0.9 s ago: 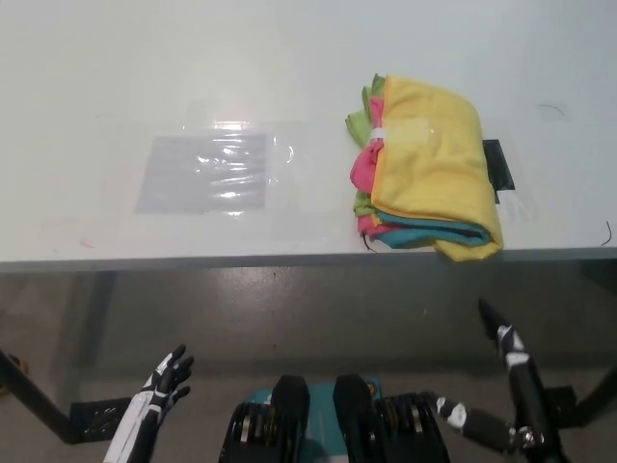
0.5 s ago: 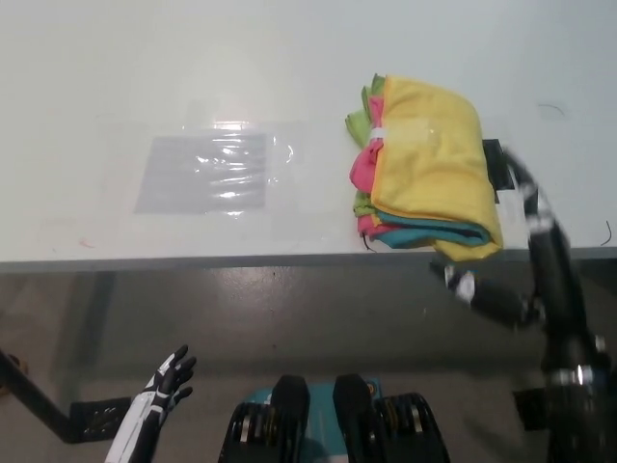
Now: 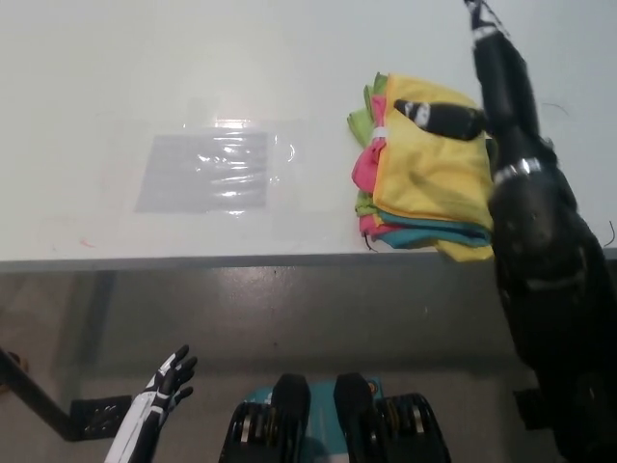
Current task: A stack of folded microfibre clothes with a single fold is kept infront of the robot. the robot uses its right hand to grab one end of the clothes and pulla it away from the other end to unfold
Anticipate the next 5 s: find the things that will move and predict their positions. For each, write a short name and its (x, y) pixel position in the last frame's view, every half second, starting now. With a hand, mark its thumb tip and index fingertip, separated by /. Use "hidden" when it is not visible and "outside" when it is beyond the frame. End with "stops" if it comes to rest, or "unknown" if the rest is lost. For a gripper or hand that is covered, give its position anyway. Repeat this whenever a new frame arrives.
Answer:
stack of multicoloured microfibre cloths: (426, 167) (426, 167) (426, 168) (428, 168) (431, 168) (439, 171) (457, 175) (474, 180) (489, 184) stops
left robot hand: (173, 368)/(187, 346) (173, 367)/(186, 344) (175, 370)/(189, 347) (175, 373)/(189, 350) (174, 383)/(187, 361) (172, 396)/(185, 374) (168, 415)/(182, 393) (163, 423)/(176, 401) (163, 422)/(175, 400) (164, 411)/(177, 389) (166, 390)/(180, 368)
right robot hand: (395, 104)/(460, 0) (368, 143)/(405, 46) (361, 170)/(399, 91) (380, 155)/(393, 118) (411, 139)/(408, 119) (464, 134)/(468, 110) (544, 152)/(557, 120) (571, 183)/(610, 149) (590, 128)/(615, 117) (601, 168)/(615, 139) (497, 307)/(531, 222)

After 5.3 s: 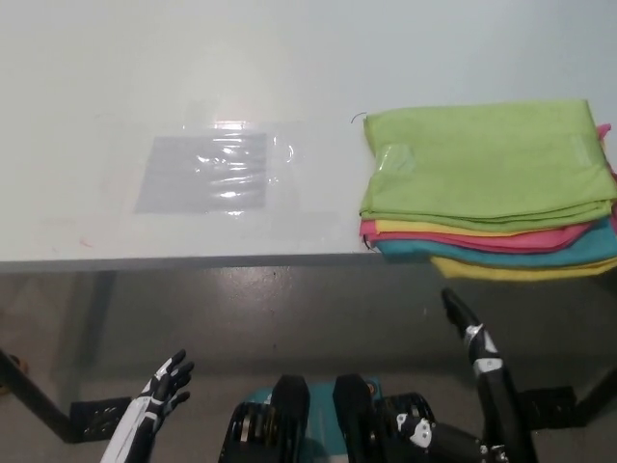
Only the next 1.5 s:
left robot hand: (168, 374)/(183, 351) (173, 352)/(190, 327) (174, 361)/(191, 336) (171, 399)/(188, 375)
right robot hand: (390, 418)/(445, 290) (400, 427)/(446, 321) (395, 436)/(435, 332) (398, 454)/(436, 363)

